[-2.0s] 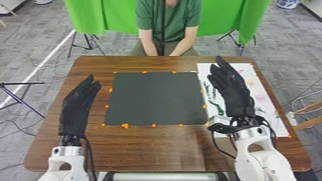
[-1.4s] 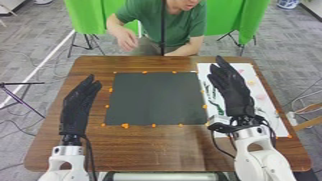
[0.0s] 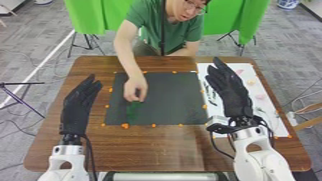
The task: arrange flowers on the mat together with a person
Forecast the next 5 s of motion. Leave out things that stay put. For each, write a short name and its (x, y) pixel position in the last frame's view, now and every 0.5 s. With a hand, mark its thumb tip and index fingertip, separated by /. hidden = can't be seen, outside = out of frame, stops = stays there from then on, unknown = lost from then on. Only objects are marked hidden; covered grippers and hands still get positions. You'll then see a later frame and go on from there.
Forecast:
green leafy sprig: (133, 112) (123, 114) (124, 113) (125, 111) stops
thin branched stem: (265, 119) (265, 119) (265, 119) (265, 119) (265, 119) (265, 119) (265, 119) (265, 119) (266, 119) (263, 113) (256, 102)
right robot hand: (206, 76)/(209, 66) (207, 76)/(209, 66) (206, 76)/(209, 66) (206, 76)/(209, 66) (206, 76)/(209, 66) (223, 87)/(228, 78) (243, 101)/(252, 94) (264, 115)/(276, 110) (265, 118)/(274, 115) (261, 113)/(270, 113) (253, 101)/(263, 108)
human hand on the left: (137, 99)/(142, 100) (124, 104)/(129, 101) (129, 101)/(119, 108) (130, 106)/(120, 107) (124, 57)/(114, 63) (133, 47)/(125, 54) (147, 51)/(141, 56) (160, 55)/(157, 58) stops

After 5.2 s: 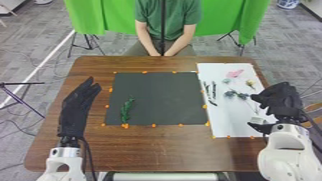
thin branched stem: (253, 98) (206, 95) (166, 94) (156, 103) (149, 109) (148, 110) stops
left robot hand: (96, 92)/(101, 87) (93, 92)/(98, 88) (90, 94)/(95, 89) (84, 99)/(89, 95) (85, 99)/(90, 95) (87, 99)/(92, 95) (88, 99)/(93, 95) (89, 98)/(94, 94) (92, 95)/(97, 91) stops
right robot hand: (251, 97)/(260, 106) (205, 93)/(215, 101) (167, 92)/(176, 99) (156, 101)/(164, 106) (149, 108)/(157, 111) (147, 109)/(155, 112) (144, 104)/(154, 101) (162, 87)/(172, 84) (217, 73)/(217, 65) (220, 83)/(222, 75) (221, 89)/(225, 82)
human hand on the left: (160, 55)/(157, 58) (160, 55)/(157, 58) (160, 55)/(157, 58) (160, 55)/(157, 58) (160, 55)/(157, 58) (160, 55)/(157, 58) (160, 55)/(157, 58) (160, 54)/(158, 58) (163, 56)/(161, 60) (180, 75)/(178, 81) (188, 90)/(186, 96)

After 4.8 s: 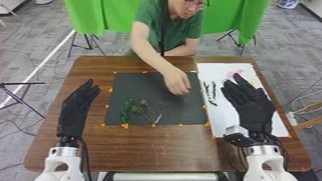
dark forked sprig: (210, 94) (198, 100) (186, 106) (178, 110) stops
dark blue flower: hidden hidden hidden hidden hidden (229, 95) (229, 95) (229, 95) (229, 95) (214, 88) (182, 64)
left robot hand: (95, 94)/(100, 89) (94, 94)/(99, 90) (93, 94)/(98, 90) (93, 95)/(98, 90) (93, 95)/(98, 90) (93, 95)/(98, 90) (93, 96)/(98, 91) (93, 96)/(99, 92) (93, 96)/(98, 92) (86, 99)/(91, 95) (72, 107)/(77, 102)
right robot hand: (222, 89)/(225, 81) (221, 90)/(224, 83) (219, 91)/(223, 85) (219, 91)/(223, 85) (224, 89)/(227, 83) (229, 88)/(232, 81) (227, 89)/(233, 81) (225, 91)/(232, 84) (225, 97)/(229, 90) (211, 90)/(214, 84) (179, 68)/(181, 60)
human hand on the left: (190, 87)/(188, 93) (185, 95)/(183, 100) (181, 104)/(178, 108) (177, 105)/(174, 108) (169, 82)/(166, 85) (161, 58)/(158, 62) (158, 54)/(156, 58) stops

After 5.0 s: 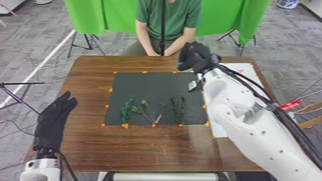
dark blue flower: (182, 64) hidden hidden hidden (116, 104) stops
dark blue flower: hidden (243, 96) (243, 96) (243, 96) (243, 96) hidden (243, 96) hidden hidden hidden (142, 78)
left robot hand: (72, 107)/(77, 102) (74, 109)/(80, 104) (78, 106)/(84, 102) (80, 105)/(86, 100) (80, 105)/(86, 100) (81, 105)/(87, 100) (91, 103)/(96, 99) stops
right robot hand: (179, 68)/(181, 60) (117, 88)/(112, 79) (114, 102)/(107, 93) (115, 107)/(109, 98) (115, 109)/(109, 96) (155, 48)/(142, 30) (230, 52)/(232, 37) (224, 94)/(227, 86) (224, 93)/(227, 86) (221, 94)/(223, 88) (217, 95)/(219, 88)
human hand on the left: (158, 55)/(155, 58) (158, 55)/(155, 58) (158, 55)/(155, 58) (158, 55)/(155, 58) (158, 55)/(155, 58) (159, 53)/(156, 57) (155, 49)/(155, 54) (152, 53)/(153, 57) (212, 81)/(214, 86) (221, 89)/(222, 94) (141, 75)/(139, 79)

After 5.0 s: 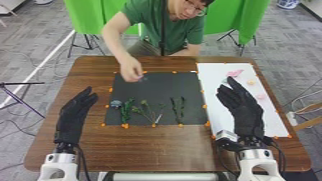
dark blue flower: (142, 78) (128, 90) (128, 90) (128, 90) (128, 90) (128, 90) (128, 90) (128, 90) hidden (128, 90) (128, 90)
pale pink flower: (261, 97) (261, 97) (261, 97) (261, 97) (261, 97) hidden hidden (195, 60) hidden hidden hidden
right robot hand: (217, 95)/(219, 88) (217, 96)/(219, 89) (219, 95)/(221, 88) (236, 96)/(239, 89) (252, 97)/(257, 89) (258, 99)/(262, 91) (256, 91)/(260, 85) (209, 68)/(212, 61) (143, 93)/(141, 85) (133, 103)/(128, 95) (145, 89)/(141, 80)
human hand on the left: (141, 75)/(139, 79) (127, 70)/(117, 79) (158, 55)/(156, 58) stops

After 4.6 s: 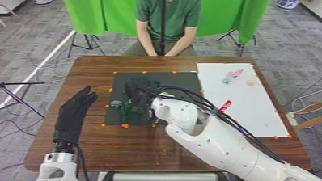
light blue flower: (226, 81) hidden hidden hidden (226, 81) (226, 81) (205, 85) (170, 93) (155, 98) (155, 100) (154, 103)
right robot hand: (133, 104)/(128, 95) (148, 85)/(144, 76) (164, 67)/(161, 57) (179, 49)/(177, 38) (221, 77)/(221, 69) (233, 91)/(237, 85) (234, 92)/(238, 86) (232, 94)/(235, 87) (232, 91)/(236, 84) (233, 85)/(239, 77) (233, 78)/(242, 70)
human hand on the left: (158, 56)/(156, 59) (159, 55)/(156, 58) (159, 54)/(157, 58) (160, 54)/(157, 57) (143, 44)/(141, 49) (179, 64)/(181, 64) (196, 85)/(197, 83) (169, 91)/(166, 93) (158, 86)/(153, 89) (156, 73)/(152, 77) (154, 60)/(151, 64)
human hand on the right: (166, 56)/(166, 59) (165, 55)/(165, 59) (165, 55)/(165, 58) (164, 55)/(164, 58) (161, 54)/(160, 58) (159, 54)/(158, 58) (159, 54)/(158, 58) (158, 55)/(157, 58) (159, 55)/(158, 58) (161, 55)/(161, 58) (163, 54)/(163, 58)

